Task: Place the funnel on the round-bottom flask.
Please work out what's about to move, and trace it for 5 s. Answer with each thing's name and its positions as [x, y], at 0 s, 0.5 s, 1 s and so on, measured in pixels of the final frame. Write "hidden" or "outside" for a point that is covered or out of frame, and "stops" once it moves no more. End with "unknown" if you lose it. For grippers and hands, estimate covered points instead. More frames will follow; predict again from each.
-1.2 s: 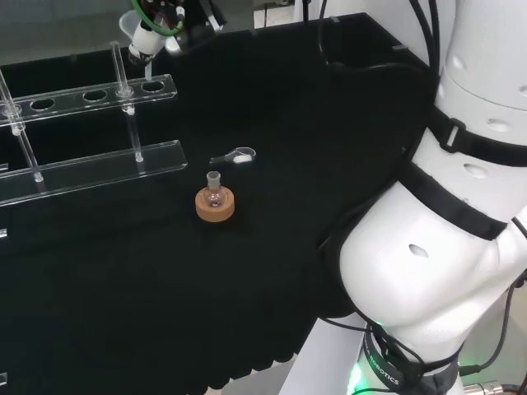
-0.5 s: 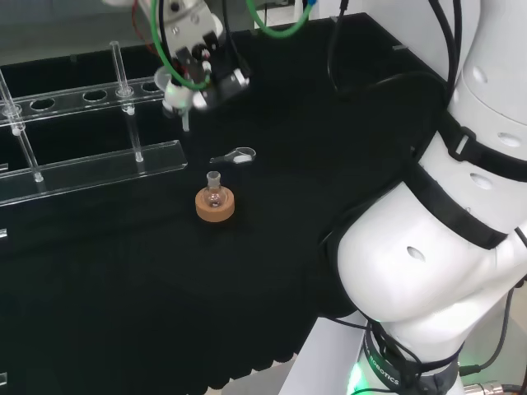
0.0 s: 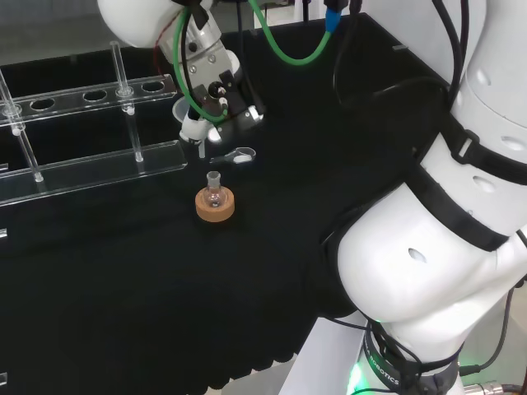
translucent plastic funnel: [194, 125] [203, 132] [209, 138] [210, 141] [205, 144] [205, 149] [214, 156] [213, 161] [207, 164] stops
robot's hand: [201, 121] [211, 130] [219, 137] [215, 138] [212, 141] [204, 150] [220, 157] [221, 159] [213, 160] [214, 162] [221, 159]

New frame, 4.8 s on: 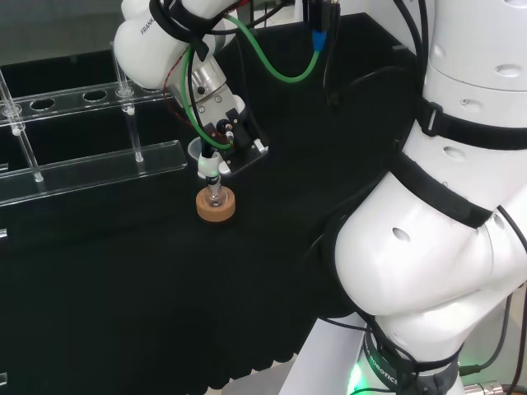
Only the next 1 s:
robot's hand: [223, 160] [220, 159] [186, 145]

